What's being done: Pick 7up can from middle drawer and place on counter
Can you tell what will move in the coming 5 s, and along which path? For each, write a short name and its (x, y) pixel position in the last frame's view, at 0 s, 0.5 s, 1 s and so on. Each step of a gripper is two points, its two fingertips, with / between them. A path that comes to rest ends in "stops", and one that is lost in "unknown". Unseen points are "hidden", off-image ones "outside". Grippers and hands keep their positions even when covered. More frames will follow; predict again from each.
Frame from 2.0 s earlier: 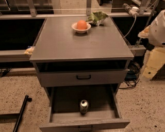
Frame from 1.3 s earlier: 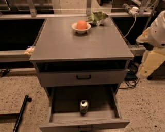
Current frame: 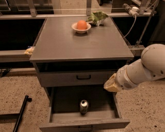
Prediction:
robot gripper with yellow fingers: (104, 88)/(104, 86) (104, 90)/(104, 88) (103, 95)/(102, 93) (100, 98)/(100, 96) (98, 100)/(98, 98) (97, 102)/(97, 100) (96, 103)/(96, 102) (94, 103)/(94, 101) (89, 107)/(91, 96) (88, 113)/(91, 90) (86, 113)/(89, 90)

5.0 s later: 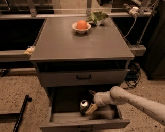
silver 7up can: (84, 107) (85, 107) (85, 107) (88, 106) (96, 105) (99, 96) (100, 93) (103, 81) (108, 61) (107, 58) (102, 49)
robot gripper with yellow fingers: (86, 113)/(89, 90) (85, 112)/(87, 94) (83, 112)/(85, 98) (85, 110)/(87, 100) (93, 109)/(94, 98) (96, 101)/(97, 89) (96, 98)/(97, 86) (99, 87)/(101, 73) (102, 68)/(106, 51) (101, 64)/(105, 48) (96, 54)/(101, 39)

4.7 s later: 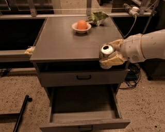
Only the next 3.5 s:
silver 7up can: (106, 56) (100, 45) (92, 36) (90, 36) (90, 38) (90, 39) (90, 41) (90, 41)
robot gripper with yellow fingers: (100, 62)/(104, 46) (94, 50)/(99, 35) (86, 40)/(92, 27) (85, 39)/(90, 28) (84, 39)/(90, 29) (85, 41)/(90, 31) (85, 42)/(90, 33) (85, 42)/(90, 33)

